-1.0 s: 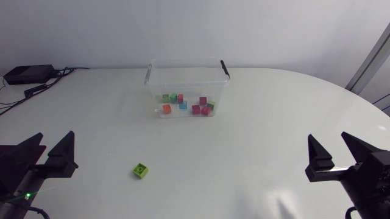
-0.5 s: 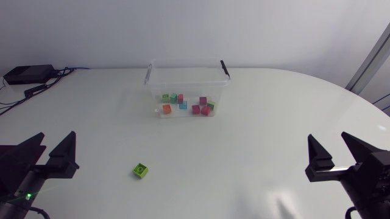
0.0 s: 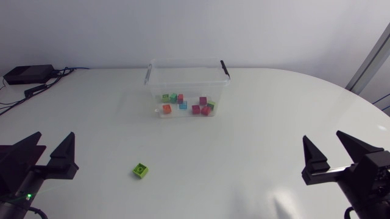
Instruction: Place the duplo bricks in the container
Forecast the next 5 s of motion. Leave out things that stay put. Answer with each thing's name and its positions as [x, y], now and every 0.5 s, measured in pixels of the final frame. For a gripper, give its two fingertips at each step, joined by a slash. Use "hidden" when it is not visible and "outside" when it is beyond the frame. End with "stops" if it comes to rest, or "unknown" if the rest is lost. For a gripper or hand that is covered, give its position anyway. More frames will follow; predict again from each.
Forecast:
lime green duplo brick: [140, 170] [140, 170] [140, 170] [140, 170] [234, 152] [234, 152] [236, 124] [239, 96] [236, 75] [214, 87] [192, 99]
robot's left gripper: [43, 135]/[79, 136] [55, 129]/[88, 133] [74, 133]/[103, 144] [92, 152]/[115, 167] [111, 158]/[130, 176] [96, 139]/[119, 155] [86, 141]/[110, 156] [86, 143]/[111, 158] [83, 142]/[108, 156] [80, 139]/[107, 153] [67, 133]/[97, 147]
robot's right gripper: [299, 139]/[334, 134] [299, 133]/[333, 126] [290, 132]/[319, 126] [286, 143]/[314, 137] [282, 154]/[308, 148] [244, 167]/[263, 154] [226, 160]/[240, 148] [235, 150]/[241, 146] [228, 69]/[235, 66] [224, 69]/[247, 63] [277, 96]/[312, 88]

